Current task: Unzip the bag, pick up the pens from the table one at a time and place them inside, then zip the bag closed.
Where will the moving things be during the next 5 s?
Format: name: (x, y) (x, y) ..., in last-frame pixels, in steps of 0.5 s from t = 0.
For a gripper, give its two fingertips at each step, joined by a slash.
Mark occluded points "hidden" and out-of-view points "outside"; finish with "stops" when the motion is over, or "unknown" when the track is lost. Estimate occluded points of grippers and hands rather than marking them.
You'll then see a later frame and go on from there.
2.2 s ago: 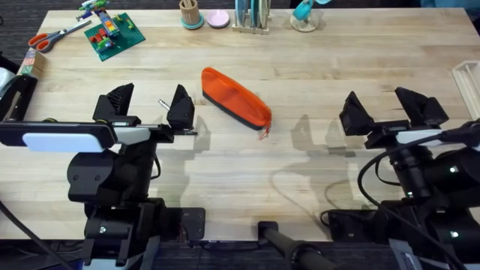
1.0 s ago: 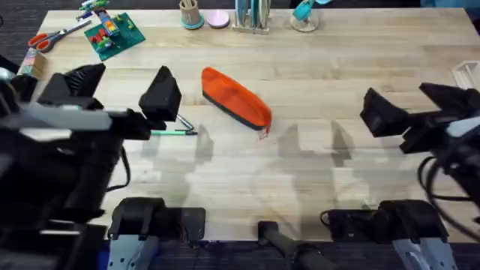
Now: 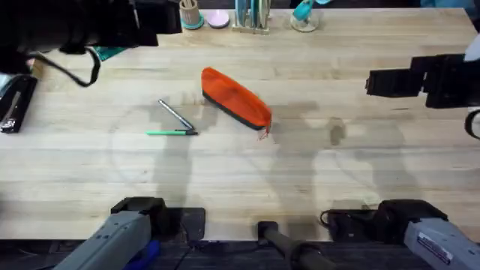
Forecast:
robot's left gripper: (114, 19)/(166, 19) (136, 41)/(180, 40) (136, 41)/(180, 40) (150, 25)/(190, 41) (170, 9)/(198, 36) (185, 13)/(198, 42) (188, 17)/(198, 45) (203, 31)/(192, 66) (218, 47)/(204, 78) (220, 55)/(205, 83) (220, 58)/(205, 85)
robot's right gripper: (372, 82)/(419, 81) (372, 82)/(418, 81) (372, 82)/(418, 81) (372, 82)/(418, 81) (372, 82)/(418, 81) (372, 82)/(418, 81) (363, 85)/(407, 85) (360, 80)/(402, 84) stops

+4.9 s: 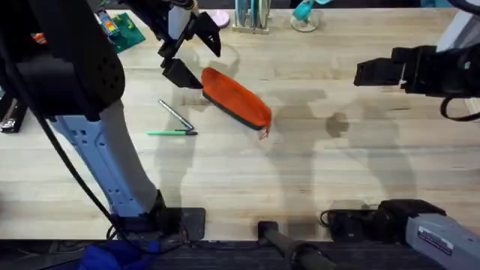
robot's left gripper: (220, 57)/(205, 85) (219, 61)/(206, 85) (213, 71)/(211, 73) stops
robot's right gripper: (360, 79)/(402, 84) (360, 79)/(402, 84) (360, 80)/(402, 84) (360, 80)/(402, 84) (359, 80)/(401, 85) (341, 85)/(378, 93) (312, 97)/(349, 103) (288, 114)/(323, 117) (276, 123)/(307, 125) (261, 127)/(290, 130) (253, 127)/(280, 129)

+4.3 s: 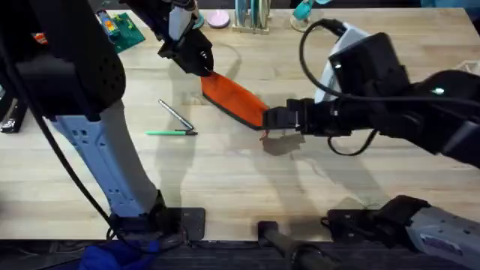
robot's right gripper: (267, 125)/(296, 127) (254, 127)/(282, 129) (257, 128)/(276, 130) (264, 130)/(268, 131) (265, 130)/(265, 130) (265, 129)/(265, 129) (268, 125)/(268, 125) (266, 116)/(266, 116) (264, 111)/(264, 111) (260, 103)/(260, 103) (252, 95)/(252, 95)

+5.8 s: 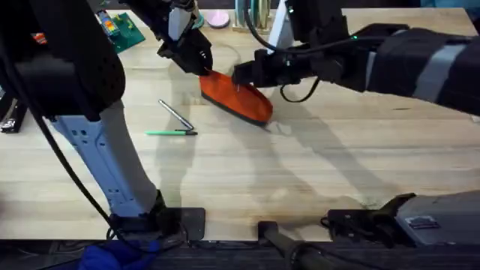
robot's left gripper: (212, 72)/(212, 72) (212, 72)/(212, 72) (212, 72)/(212, 72) (212, 72)/(212, 72) (212, 72)/(212, 72) (212, 72)/(212, 72) (211, 72)/(211, 72) (212, 72)/(212, 72) (212, 72)/(212, 72) (212, 71)/(211, 74) (219, 59)/(204, 86)
robot's right gripper: (235, 79)/(235, 79) (224, 72)/(224, 72) (216, 68)/(216, 68) (209, 67)/(209, 67) (207, 64)/(207, 64) (206, 64)/(206, 64) (195, 59)/(213, 58) (197, 71)/(225, 66) (219, 69)/(247, 61) (243, 74)/(271, 62) (257, 68)/(289, 52)

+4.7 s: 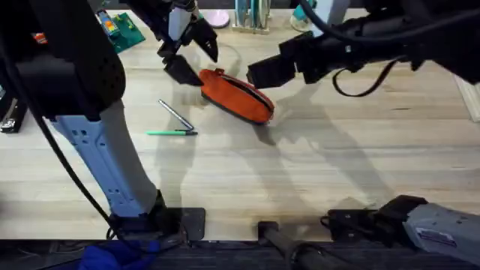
robot's left gripper: (217, 62)/(206, 82) (219, 59)/(204, 86) (217, 59)/(203, 86) (210, 47)/(203, 73) (200, 32)/(199, 66) (173, 46)/(182, 79) (170, 68)/(189, 97) (180, 88)/(201, 117) stops
robot's right gripper: (250, 75)/(280, 60) (262, 70)/(295, 53) (278, 90)/(311, 73) (297, 81)/(301, 79) (301, 79)/(301, 79) (296, 75)/(296, 75) (287, 67)/(287, 67) (277, 72)/(277, 72) (263, 84)/(263, 84) (256, 95)/(256, 95) (251, 90)/(251, 90)

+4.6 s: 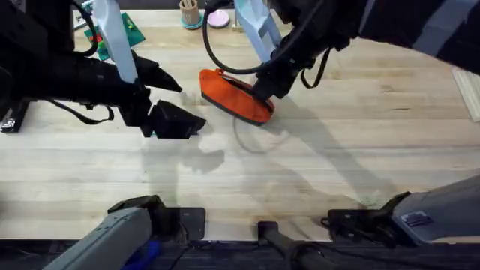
robot's left gripper: (182, 90)/(203, 116) (182, 90)/(203, 117) (182, 92)/(204, 118) (182, 93)/(204, 119) (182, 92)/(204, 118) (182, 92)/(204, 118) (182, 92)/(204, 118) (182, 92)/(204, 118) (182, 92)/(204, 118) (177, 93)/(203, 112) (159, 92)/(192, 97)
robot's right gripper: (255, 94)/(255, 94) (250, 90)/(250, 90) (246, 89)/(246, 89) (244, 94)/(244, 94) (239, 103)/(249, 86) (237, 108)/(251, 82) (237, 108)/(251, 82) (241, 104)/(257, 77) (258, 85)/(277, 54) (287, 83)/(310, 50) (310, 97)/(337, 61)

